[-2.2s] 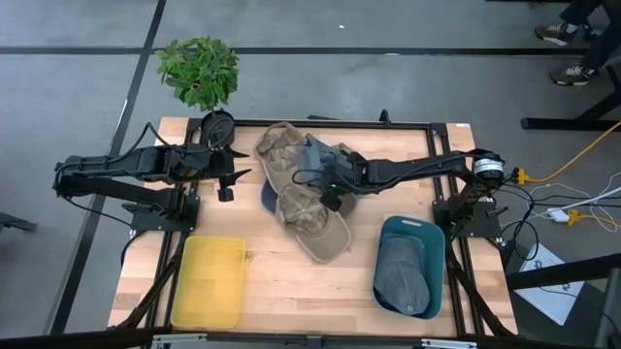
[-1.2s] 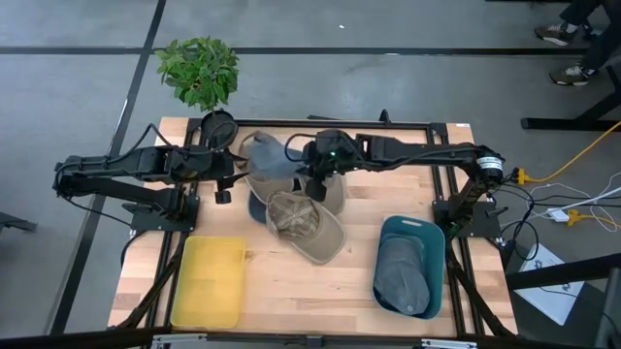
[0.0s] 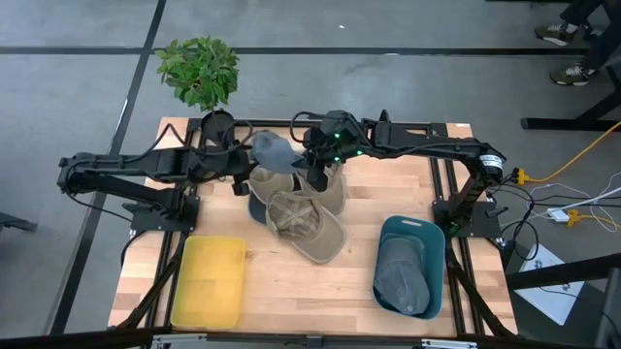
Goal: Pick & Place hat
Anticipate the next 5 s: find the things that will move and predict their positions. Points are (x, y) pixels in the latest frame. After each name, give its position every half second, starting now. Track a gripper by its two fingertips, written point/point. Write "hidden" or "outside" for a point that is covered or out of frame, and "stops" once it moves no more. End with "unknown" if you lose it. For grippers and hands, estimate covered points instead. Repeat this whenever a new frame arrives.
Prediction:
blue-gray cap: (276, 153) (266, 177) (256, 201) (260, 193) (263, 189) (264, 192) (268, 197) (275, 201) (286, 206) (289, 208) (291, 211)
robot's left gripper: (257, 148)/(260, 161) (257, 181)/(256, 183) (246, 194)/(246, 196) (252, 178)/(252, 180) (255, 177)/(254, 178) (259, 178)/(259, 180) (261, 180)/(260, 182) (258, 178)/(257, 188) (257, 178)/(255, 193) (255, 181)/(252, 194) (261, 178)/(257, 189)
robot's right gripper: (293, 165)/(293, 164) (300, 164)/(300, 163) (300, 168)/(302, 156) (284, 184)/(283, 166) (263, 184)/(262, 165) (261, 186)/(259, 169) (263, 180)/(263, 179) (273, 185)/(273, 185) (282, 188)/(282, 188) (285, 191)/(285, 191) (286, 192)/(286, 191)

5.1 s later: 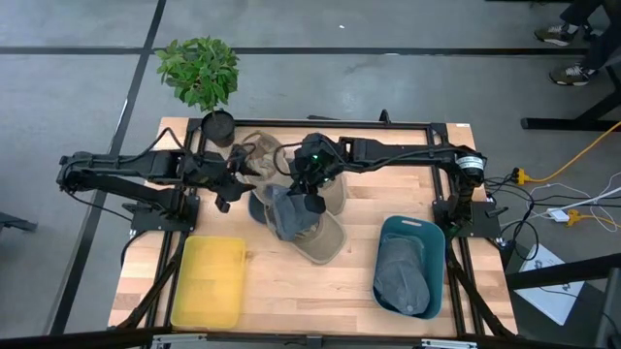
blue-gray cap: (292, 211) (291, 211) (289, 211) (283, 211) (281, 212) (281, 211) (280, 206) (272, 188) (268, 169) (269, 159) (271, 158)
robot's left gripper: (260, 175)/(256, 186) (256, 173)/(252, 183) (256, 176)/(251, 184) (259, 176)/(255, 183) (271, 184)/(267, 190) (276, 186)/(274, 190) (272, 183)/(271, 183) (259, 166)/(259, 167) (245, 142)/(245, 142) (254, 141)/(255, 142) (253, 143)/(253, 144)
robot's right gripper: (289, 193)/(289, 192) (290, 198)/(290, 197) (283, 194)/(283, 194) (278, 195)/(278, 195) (277, 192)/(277, 192) (276, 191)/(276, 191) (277, 188)/(276, 181) (271, 182)/(271, 167) (264, 172)/(267, 155) (258, 160)/(264, 145) (275, 137)/(279, 131)

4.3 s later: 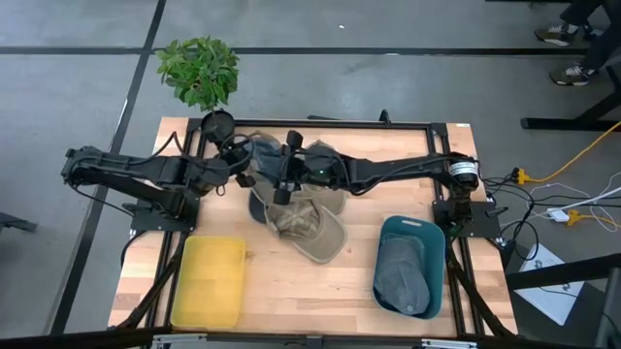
blue-gray cap: (269, 160) (270, 158) (272, 159) (271, 165) (272, 163) (277, 166) (283, 174) (297, 183) (324, 194) (359, 207) (364, 210)
robot's left gripper: (251, 139)/(252, 140) (255, 142)/(255, 143) (249, 143)/(250, 144) (251, 143)/(252, 144) (259, 144)/(259, 145) (261, 150)/(261, 151) (252, 162)/(254, 169) (254, 185)/(255, 191) stops
robot's right gripper: (257, 170)/(261, 153) (269, 143)/(275, 133) (271, 137)/(273, 133) (257, 163)/(264, 148) (257, 160)/(262, 146) (265, 153)/(266, 152) (274, 154)/(275, 153) (293, 169)/(293, 168) (328, 182)/(328, 181) (363, 193)/(363, 192) (374, 201)/(374, 200)

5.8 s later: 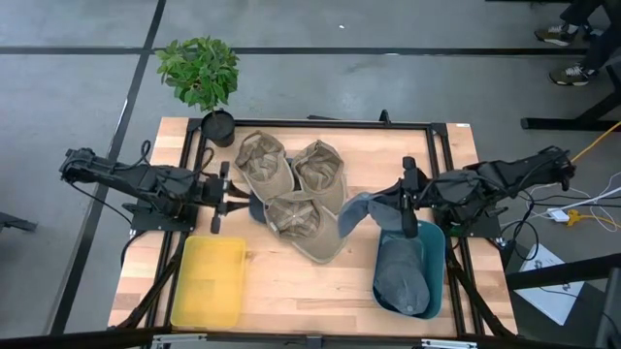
blue-gray cap: (372, 213) (368, 216) (368, 219) (371, 227) (375, 232) (383, 240) (418, 236) (412, 239) (399, 242) (398, 248) (404, 259)
robot's left gripper: (255, 199)/(254, 204) (246, 209)/(244, 214) (238, 218)/(235, 223) stops
robot's right gripper: (372, 198)/(372, 197) (367, 203)/(367, 202) (367, 203)/(367, 201) (368, 213)/(368, 212) (370, 219)/(370, 218) (380, 225)/(379, 224) (410, 220)/(409, 219) (409, 227)/(409, 226) (398, 231)/(398, 230) (403, 242)/(403, 241) (413, 267)/(413, 266)

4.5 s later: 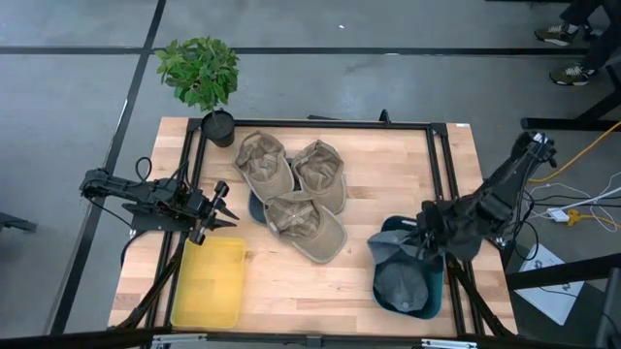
blue-gray cap: (398, 248) (404, 259) (405, 263) (406, 267) (406, 266) (402, 270) (398, 271) stops
robot's right gripper: (403, 242)/(403, 241) (413, 267)/(413, 266) (418, 294)/(415, 281) (420, 304)/(411, 283) (433, 276)/(431, 270) (428, 294)/(428, 292) (427, 297)/(427, 296) (381, 255)/(381, 255) (328, 237)/(327, 227) (322, 210)/(322, 198) (321, 202)/(322, 190)

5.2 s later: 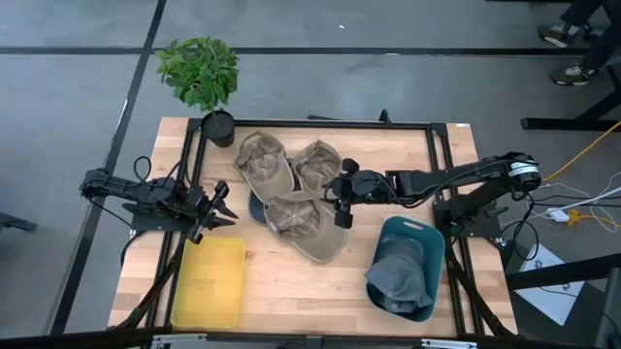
beige cap: (306, 227) (306, 227) (306, 227) (306, 227) (302, 222) (296, 215) (290, 208) (288, 204) (291, 197) (295, 199) (310, 184)
beige cap: (264, 166) (264, 166) (264, 166) (264, 166) (264, 163) (263, 158) (263, 152) stops
robot's left gripper: (238, 219)/(236, 223) (249, 213)/(248, 218) (261, 202)/(262, 212) (266, 191)/(271, 204) (269, 196)/(271, 202) (277, 170)/(277, 170) (275, 179)/(275, 179) (276, 181)/(276, 181) (283, 179)/(283, 179) (286, 165)/(287, 166) (264, 152)/(272, 161)
robot's right gripper: (321, 199)/(322, 188) (321, 197)/(323, 185) (321, 194)/(324, 183) (321, 194)/(324, 183) (321, 194)/(324, 183) (319, 193)/(322, 181) (312, 192)/(314, 180) (309, 210)/(307, 193) (305, 205)/(305, 183) (306, 194)/(306, 193) (322, 165)/(323, 165)

